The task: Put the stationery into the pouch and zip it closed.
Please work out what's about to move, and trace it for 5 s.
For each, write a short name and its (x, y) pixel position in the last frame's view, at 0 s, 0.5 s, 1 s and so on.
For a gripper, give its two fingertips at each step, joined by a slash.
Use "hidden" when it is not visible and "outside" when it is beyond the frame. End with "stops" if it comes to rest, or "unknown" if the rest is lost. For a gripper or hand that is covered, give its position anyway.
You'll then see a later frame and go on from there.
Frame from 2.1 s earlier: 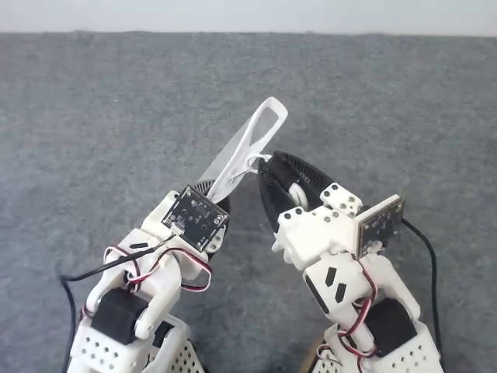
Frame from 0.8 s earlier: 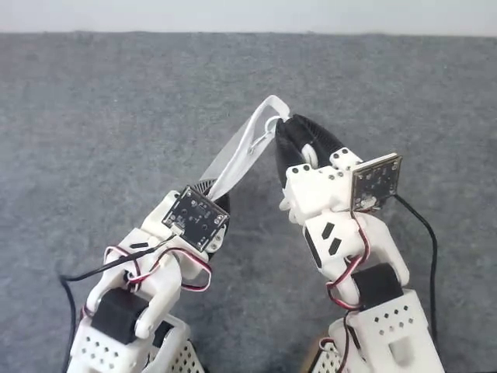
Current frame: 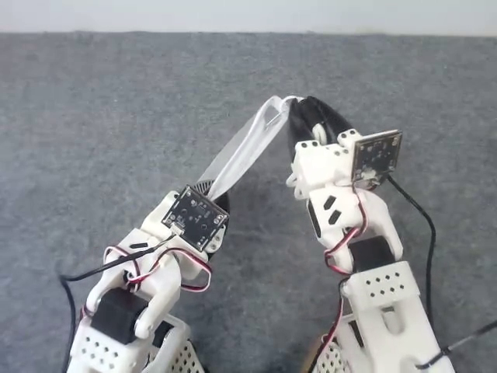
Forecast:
translucent white zipper pouch: (243, 151) (247, 147) (248, 145) (255, 148) (286, 160) (300, 167) (303, 171) (306, 176) (310, 181) stops
left gripper: (217, 182)/(222, 186) (218, 181)/(224, 185) (219, 181)/(224, 185) (218, 182)/(224, 186) (215, 187)/(220, 190) (214, 189)/(218, 192) (205, 186)/(209, 189) (190, 181)/(194, 183) (175, 176)/(179, 178) (168, 174)/(172, 176) (167, 175)/(171, 176)
right gripper: (293, 100)/(308, 96) (306, 82)/(319, 81) (311, 76)/(323, 75) (319, 77)/(330, 76) (353, 80)/(363, 81) (353, 90)/(363, 90) (336, 101)/(345, 101) (322, 111)/(330, 111) (308, 122)/(314, 121) (308, 128)/(314, 127) (318, 132)/(324, 131)

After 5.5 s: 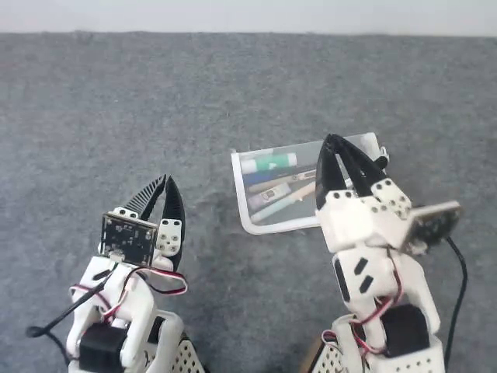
left gripper: (165, 175)/(170, 176) (165, 173)/(169, 174) (176, 185)/(181, 186) (186, 186)/(190, 187) (186, 187)/(190, 189) (183, 199)/(188, 201) (179, 218)/(184, 219) (174, 232)/(180, 234) (172, 232)/(178, 233) stops
right gripper: (328, 135)/(334, 134) (341, 145)/(347, 143) (327, 150)/(351, 144) (346, 166)/(367, 166) (341, 203)/(364, 205) (340, 228)/(363, 229) (341, 243)/(363, 243) (342, 256)/(363, 255) stops

